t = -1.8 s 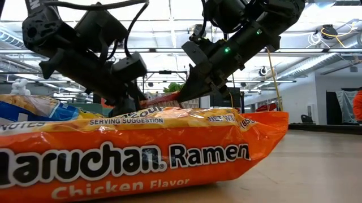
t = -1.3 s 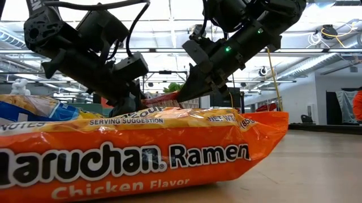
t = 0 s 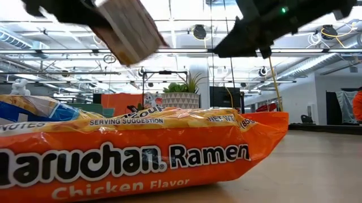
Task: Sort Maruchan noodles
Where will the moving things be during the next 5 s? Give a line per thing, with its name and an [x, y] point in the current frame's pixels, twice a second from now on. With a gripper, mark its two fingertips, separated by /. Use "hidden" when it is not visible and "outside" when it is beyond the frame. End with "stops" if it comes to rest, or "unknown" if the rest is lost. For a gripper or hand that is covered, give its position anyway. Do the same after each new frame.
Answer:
dark red ramen packet: [128, 28] hidden hidden hidden hidden hidden hidden hidden hidden [1, 10] [6, 19]
robot's left gripper: [117, 27]/[113, 27] outside outside outside outside outside outside outside outside outside outside

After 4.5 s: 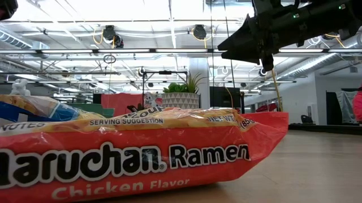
dark red ramen packet: [1, 10] [6, 19] [11, 28] stops
blue soy sauce ramen packet: [48, 121] [52, 122] [56, 122] stops
robot's right gripper: [218, 48]/[221, 55] [218, 48]/[221, 55] [218, 50]/[222, 57] [218, 50]/[221, 57] [219, 53]/[222, 60] [217, 48]/[220, 56] [202, 4]/[203, 18] outside/[167, 12] [163, 72]/[171, 96] [179, 81]/[187, 110] [171, 122]/[179, 155]

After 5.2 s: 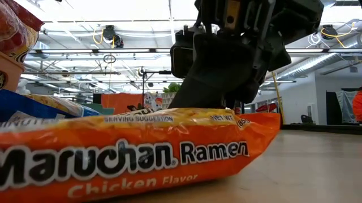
orange chicken ramen packet: [130, 151] [122, 129] [140, 100] [193, 63] [189, 112] [188, 132] [188, 132] [188, 132] [182, 132] [165, 111] [175, 21]
robot's left gripper: outside outside outside outside outside [115, 14]/[114, 6] [115, 13]/[114, 4] [115, 13]/[114, 4] [115, 13]/[114, 4] [115, 13]/[114, 4] outside
robot's right gripper: [171, 123]/[177, 153] [166, 127]/[166, 128] [164, 49]/[164, 49] [185, 14]/[185, 14] [185, 35]/[185, 35] [240, 70]/[238, 82] [261, 111]/[249, 112] [254, 138]/[247, 141] [236, 142]/[231, 148] [219, 126]/[219, 126] [206, 11]/[206, 11]

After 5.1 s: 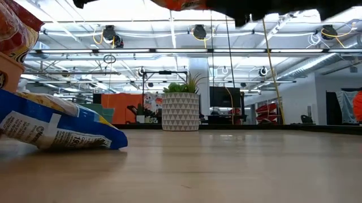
orange chicken ramen packet: [178, 0] [171, 5] [168, 3] [168, 4] [169, 9] [169, 16] [167, 16] [166, 10] [132, 5] [117, 11] [106, 43]
robot's left gripper: outside outside outside outside [153, 10]/outside [159, 17]/outside [160, 11]/[160, 2] [159, 3]/outside outside outside [105, 31]/[108, 30]
robot's right gripper: [205, 4]/[205, 4] outside outside outside outside [196, 3]/[196, 3] [195, 5]/[195, 5] outside outside outside outside

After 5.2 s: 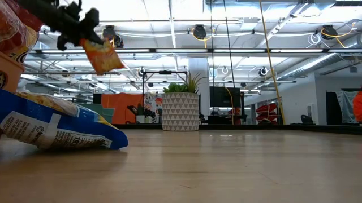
orange chicken ramen packet: [102, 55] [94, 84] [89, 92] [87, 98] [82, 105] [76, 112] stops
blue soy sauce ramen packet: [55, 122] [55, 122] [55, 122] [55, 122] [55, 122] [55, 122] [55, 122] [55, 122] [55, 122] [54, 122] [73, 115]
robot's left gripper: [101, 45]/[103, 43] [92, 72]/[95, 70] [88, 83]/[92, 81] [87, 87]/[94, 83] [88, 75]/[99, 71] [92, 70]/[100, 65] [102, 60]/[107, 52] [103, 59]/[107, 51] [104, 58]/[107, 50] [107, 52]/[110, 43] [107, 52]/[109, 42]
robot's right gripper: outside outside outside outside outside outside outside/[161, 13] [140, 73]/[149, 91] [134, 124]/[147, 133] [100, 168]/[122, 165] [104, 168]/[117, 166]

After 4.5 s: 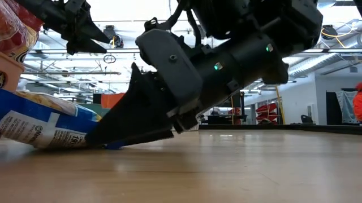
blue soy sauce ramen packet: [54, 122] [73, 115] [92, 108] [111, 100] [137, 57] [162, 16] [173, 0] [171, 0] [162, 0] [155, 0] [155, 0]
robot's left gripper: [107, 52]/[110, 43] [107, 52]/[109, 42] [107, 52]/[109, 42] [106, 53]/[108, 42] [110, 37]/[108, 22] [126, 19]/[117, 3] [150, 13]/outside [159, 7]/outside outside outside outside
robot's right gripper: [100, 168]/[122, 165] [104, 168]/[117, 166] [111, 156]/[112, 156] [141, 74]/[141, 74] [163, 2]/[163, 2] outside outside outside outside outside outside

